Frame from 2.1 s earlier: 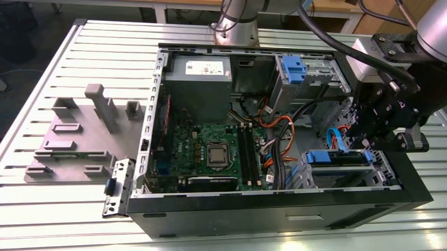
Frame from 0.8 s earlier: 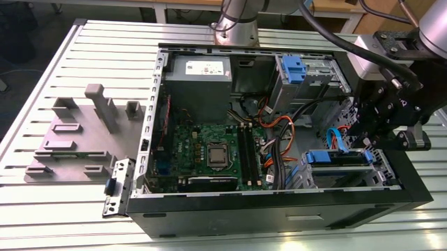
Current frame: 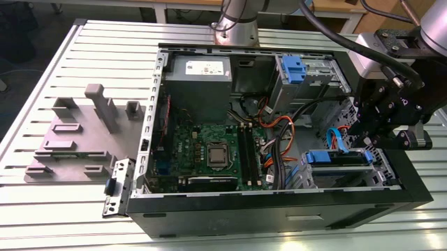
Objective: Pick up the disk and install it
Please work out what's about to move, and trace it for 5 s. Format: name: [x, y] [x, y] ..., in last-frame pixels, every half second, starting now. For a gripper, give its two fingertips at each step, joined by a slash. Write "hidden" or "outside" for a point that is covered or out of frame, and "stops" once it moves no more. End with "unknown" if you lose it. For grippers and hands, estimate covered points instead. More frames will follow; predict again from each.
black robot gripper: [353, 144]/[349, 135] [353, 144]/[349, 134] [352, 142]/[348, 132] [351, 140]/[347, 130] [351, 139]/[348, 128] [352, 137]/[348, 127] [352, 135]/[348, 126] [351, 134]/[348, 125] stops

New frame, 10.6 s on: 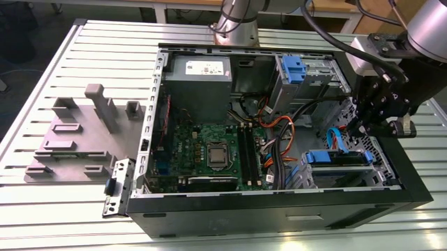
black robot gripper: [349, 135]/[346, 130] [350, 135]/[348, 130] [351, 137]/[349, 131] [351, 139]/[349, 133] [351, 139]/[349, 134] [351, 140]/[349, 134] [349, 141]/[346, 135] [350, 143]/[347, 138] [351, 146]/[348, 141] [351, 150]/[349, 144] [351, 152]/[349, 146]

